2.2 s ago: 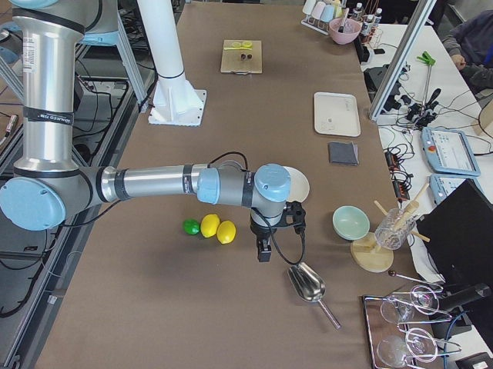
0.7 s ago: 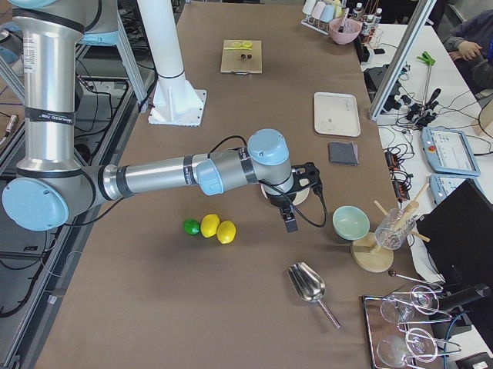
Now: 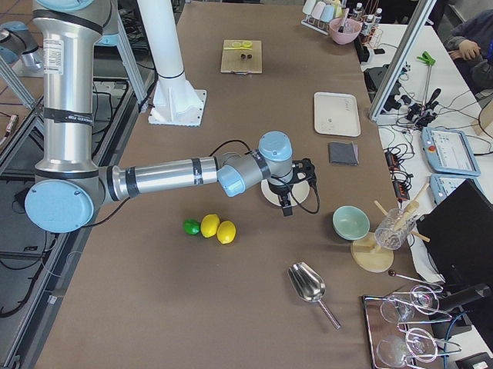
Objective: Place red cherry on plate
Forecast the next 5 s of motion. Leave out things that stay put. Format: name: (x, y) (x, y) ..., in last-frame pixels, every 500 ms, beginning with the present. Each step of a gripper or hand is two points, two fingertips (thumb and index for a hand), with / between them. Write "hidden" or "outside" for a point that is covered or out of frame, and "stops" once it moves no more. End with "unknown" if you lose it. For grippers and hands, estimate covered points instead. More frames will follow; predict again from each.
round white plate: (285, 186) (285, 186) (285, 186) (287, 162) (290, 134) (282, 117) (274, 102) stops
robot's left gripper: outside outside outside outside outside outside outside (286, 7)/(284, 11) (269, 31)/(268, 37) (255, 45)/(253, 51) (247, 51)/(245, 55)
robot's right gripper: (281, 191)/(287, 213) (283, 194)/(285, 214) (282, 197)/(280, 213) (282, 194)/(281, 196) (283, 150)/(283, 151) (271, 112)/(271, 113) (270, 105)/(268, 112) (291, 108)/(287, 123) (309, 138)/(310, 157) (310, 161)/(313, 182) (310, 163)/(313, 184)

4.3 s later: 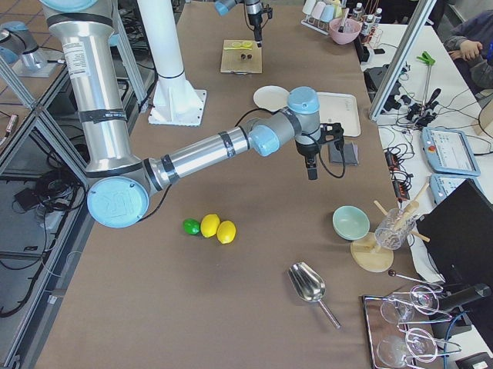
dark red cherry: (243, 56) (243, 56) (243, 56) (244, 57) (245, 58) (252, 67) (263, 83) (266, 94) stops
dark red cherry: (250, 56) (250, 56) (250, 56) (250, 57) (251, 61) (259, 72) (270, 86) (271, 92) stops
person's hand: (481, 47)/(478, 54) (476, 51)/(473, 58) (470, 54)/(467, 63) (466, 57)/(462, 66) (463, 58)/(458, 65) stops
robot's left gripper: (259, 40)/(258, 46) (249, 50)/(247, 55) (244, 52)/(243, 55) (241, 54)/(240, 56) (242, 54)/(241, 54) (250, 65)/(250, 65) (265, 83)/(265, 83) (269, 84)/(270, 87) (273, 67)/(274, 73) (285, 25)/(283, 34) outside
robot's right gripper: (311, 157)/(313, 178) (310, 162)/(313, 184) (310, 163)/(313, 184) (310, 163)/(313, 185) (309, 164)/(312, 186) (306, 169)/(309, 190) (305, 171)/(307, 192) (303, 173)/(304, 195) (289, 193)/(289, 216) (273, 216)/(274, 239) (269, 228)/(276, 252)

